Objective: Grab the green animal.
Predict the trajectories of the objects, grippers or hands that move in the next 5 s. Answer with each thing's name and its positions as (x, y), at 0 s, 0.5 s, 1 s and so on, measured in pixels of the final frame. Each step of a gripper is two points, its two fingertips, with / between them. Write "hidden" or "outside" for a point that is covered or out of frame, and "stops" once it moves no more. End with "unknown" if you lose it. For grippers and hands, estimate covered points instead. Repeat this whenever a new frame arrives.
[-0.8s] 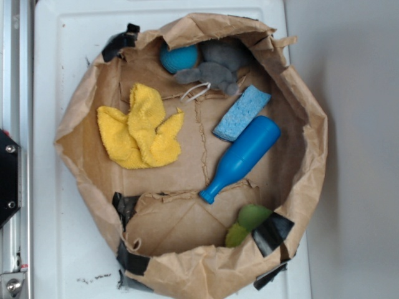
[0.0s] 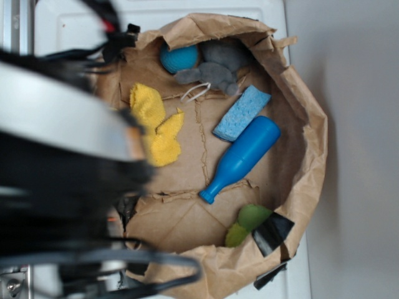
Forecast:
robot's right gripper: (119, 134)/(134, 228) (143, 100)/(162, 187) (164, 101)/(196, 173) (178, 131)/(220, 187) (178, 142)/(222, 197) (184, 148)/(227, 201) (202, 162)/(246, 206) (189, 168)/(235, 211) (174, 187)/(221, 228) (153, 166)/(196, 209) (154, 188)/(197, 230)

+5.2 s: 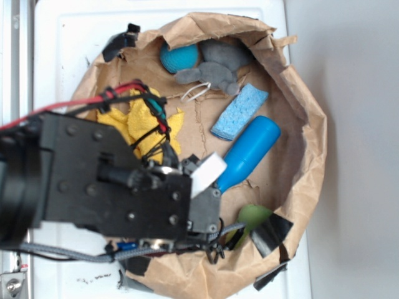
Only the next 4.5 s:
green plush animal: (248, 227) (251, 226) (251, 225) (251, 224) (257, 224) (261, 225) (258, 226) (252, 227) (242, 219) (229, 199)
blue plastic bottle: (244, 156) (242, 154) (241, 154) (241, 154) (249, 144) (254, 139) (255, 138) (255, 138) (255, 141) hidden
robot's right gripper: (154, 197)/(197, 238) (189, 205)/(239, 241) (205, 212)/(256, 244) (213, 223)/(266, 251) (224, 216)/(276, 241) (238, 224)/(283, 245) (240, 228)/(270, 242) (237, 225)/(266, 238) (235, 199)/(269, 212) (215, 161)/(250, 180)

